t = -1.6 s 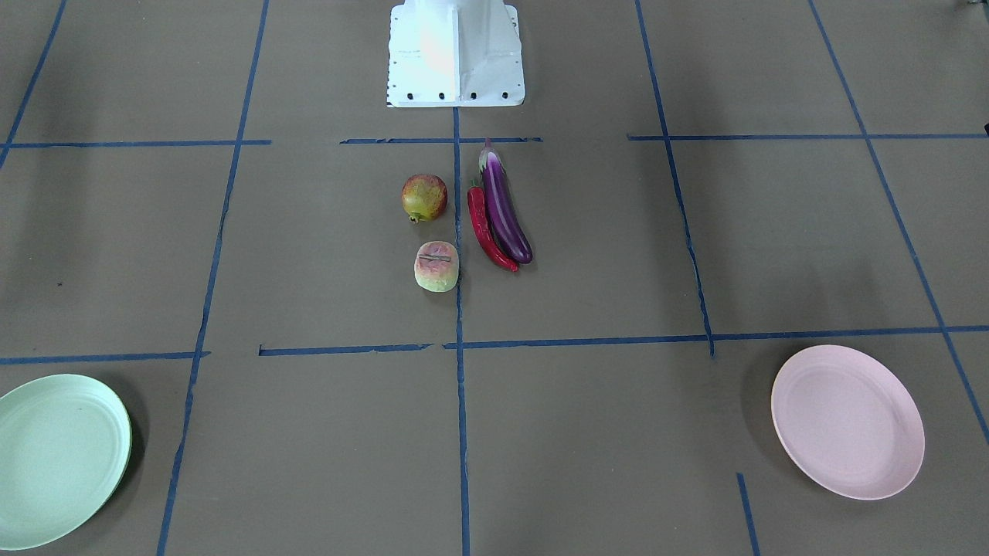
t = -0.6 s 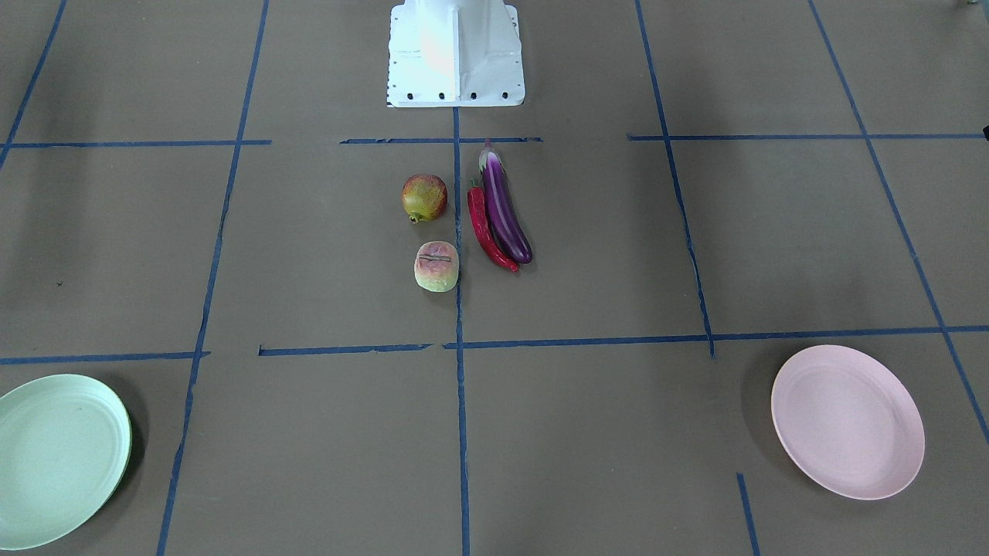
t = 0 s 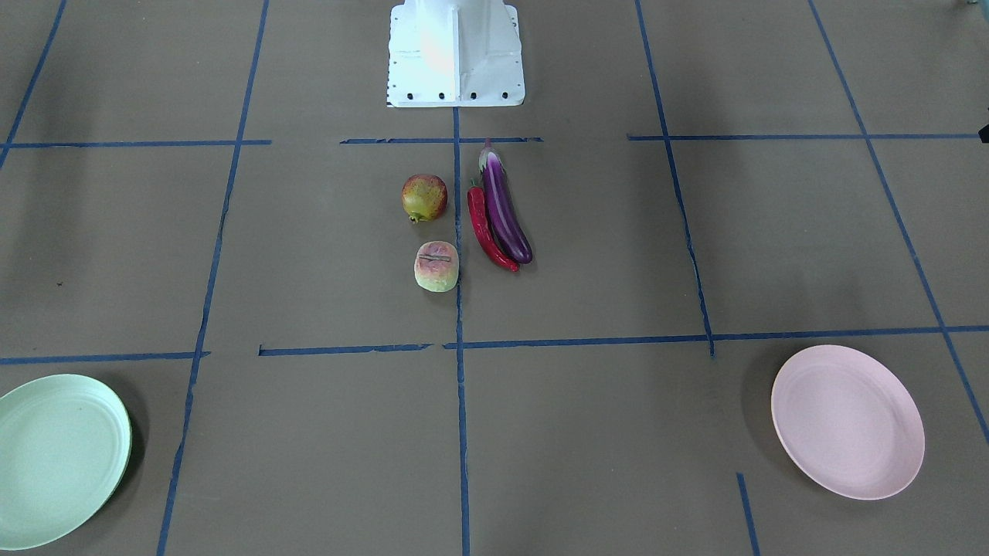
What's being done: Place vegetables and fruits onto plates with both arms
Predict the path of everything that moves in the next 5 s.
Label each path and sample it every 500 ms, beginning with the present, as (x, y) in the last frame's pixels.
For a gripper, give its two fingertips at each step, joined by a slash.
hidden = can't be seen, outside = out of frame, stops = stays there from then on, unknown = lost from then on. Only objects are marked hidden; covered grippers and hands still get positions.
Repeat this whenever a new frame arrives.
robot's right gripper: outside outside outside outside outside (7, 192)/outside (155, 203)/(100, 213) (325, 191)/(272, 198) (430, 182)/(374, 182) (455, 197)/(402, 193) (447, 206)/(396, 201)

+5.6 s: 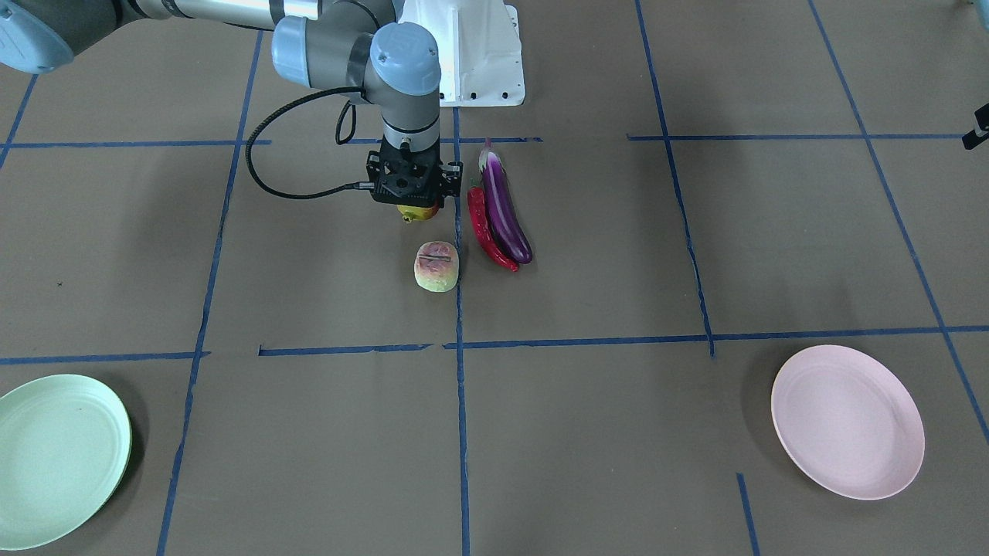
red-green pomegranate: (419, 198) (289, 276) (159, 353) (55, 407) (24, 416) stops
robot's left gripper: outside/(956, 142) outside/(950, 142) outside/(941, 143) (987, 151)/(937, 143) stops
robot's right gripper: (436, 204)/(393, 199) (343, 227)/(294, 224) (194, 326)/(135, 324) (84, 414)/(22, 414) (51, 417)/outside (92, 402)/(20, 407) (308, 308)/(251, 303) (417, 265)/(363, 259) (451, 256)/(397, 249) (458, 262)/(405, 254) (457, 272)/(404, 263)

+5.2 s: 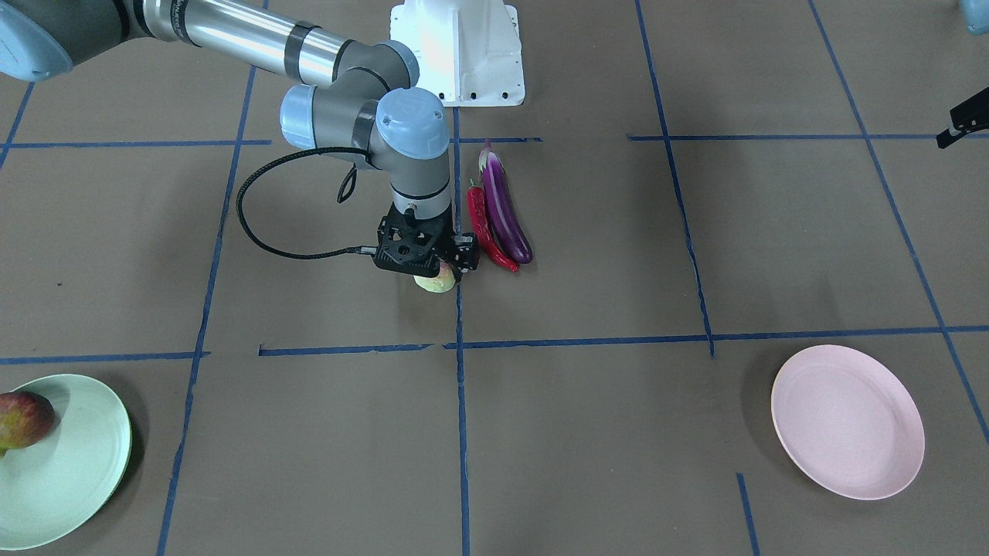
pale pink-green peach: (437, 266) (324, 314) (210, 363) (129, 399) (96, 416) (64, 433) (48, 442) stops
purple eggplant: (504, 207) (504, 207) (504, 207) (504, 207) (504, 207) (504, 207) (504, 207) (504, 207) (504, 207) (582, 259) (667, 315)
robot's left gripper: (981, 150)/(931, 141) (981, 150)/(930, 140) (981, 150)/(930, 140) (961, 157)/(912, 142) (874, 188)/(824, 176) (712, 196)/(659, 191) (577, 173)/(526, 169) (521, 183)/(472, 175) (509, 181)/(465, 173) (499, 183)/(481, 180) (578, 238)/(563, 240)
robot's right gripper: (457, 276)/(406, 267) (443, 277)/(404, 270) (304, 335)/(258, 330) (115, 420)/(58, 418) (56, 442)/outside (63, 448)/outside (64, 416)/outside (80, 384)/(10, 387) (83, 380)/(14, 382) (82, 378)/(14, 380) (75, 356)/(8, 359)

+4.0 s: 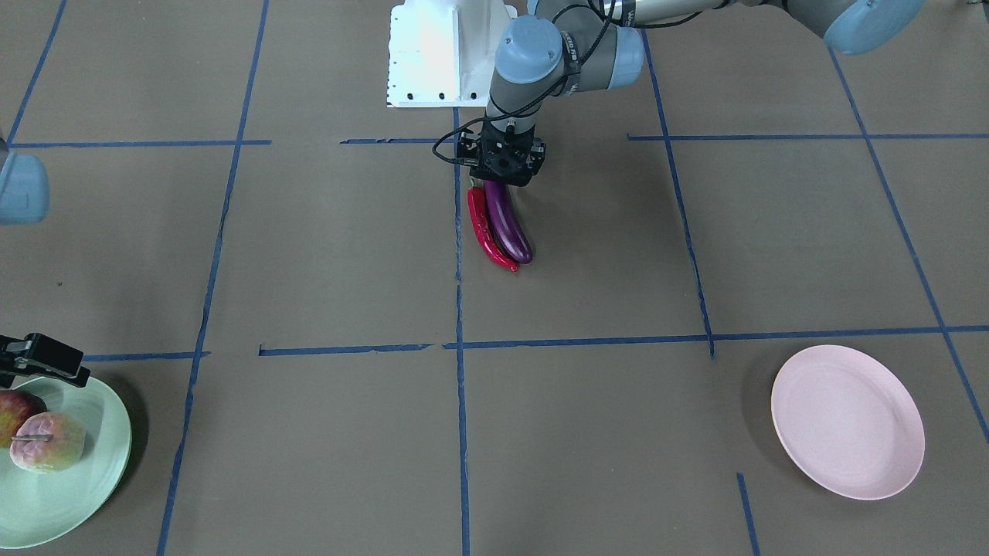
purple eggplant: (504, 207) (589, 263) (674, 320) (751, 373) (817, 420) (858, 449) stops
red chili pepper: (485, 230) (482, 231) (479, 231) (477, 232) (477, 232) (477, 232) (477, 232) (477, 232) (477, 232) (499, 245) (563, 286)
robot's left gripper: (509, 180)/(465, 173) (501, 184)/(482, 181) (591, 247)/(575, 249) (747, 358)/(731, 364) (840, 398)/(821, 404) (837, 374)/(785, 388) (653, 297)/(604, 303) (518, 239)/(465, 233) (497, 222)/(449, 211) (488, 215)/(451, 205) (485, 225)/(472, 222)
robot's right gripper: (83, 380)/(14, 382) (82, 378)/(14, 380) (74, 350)/(7, 353) (67, 293)/(1, 299) (71, 283)/(6, 290) (84, 282)/(18, 289) (87, 282)/(22, 289) stops

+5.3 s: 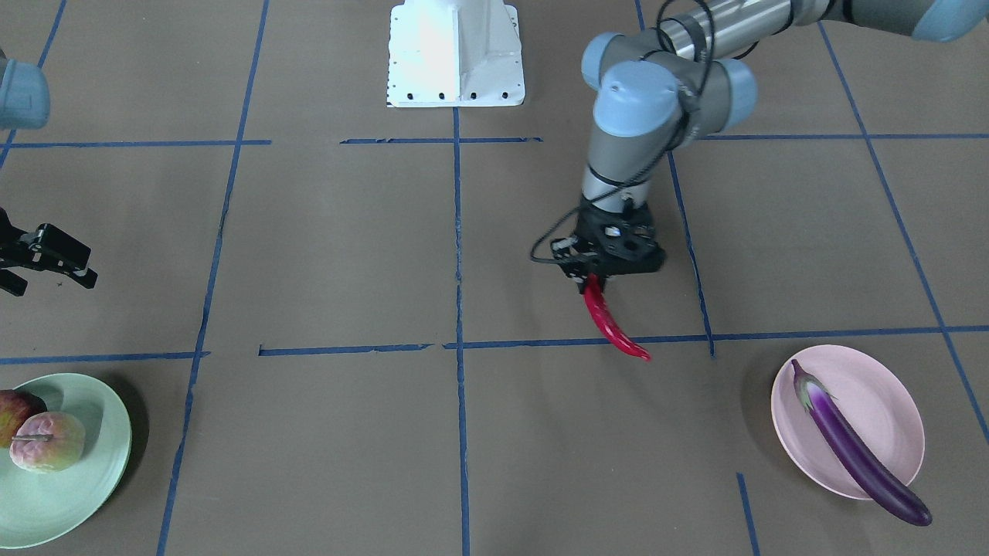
red chili pepper: (606, 314) (720, 364) (833, 414) (868, 429) stops
robot's left gripper: (591, 288)/(576, 289) (814, 367)/(799, 373) (877, 392)/(861, 399) (904, 381)/(848, 397) (969, 349)/(905, 350) outside outside outside outside/(982, 132) outside/(968, 138) outside/(968, 141)
robot's right gripper: (91, 283)/(26, 291) (92, 279)/(26, 287) (93, 276)/(27, 285) (93, 275)/(27, 283) (64, 271)/outside outside outside outside outside outside outside

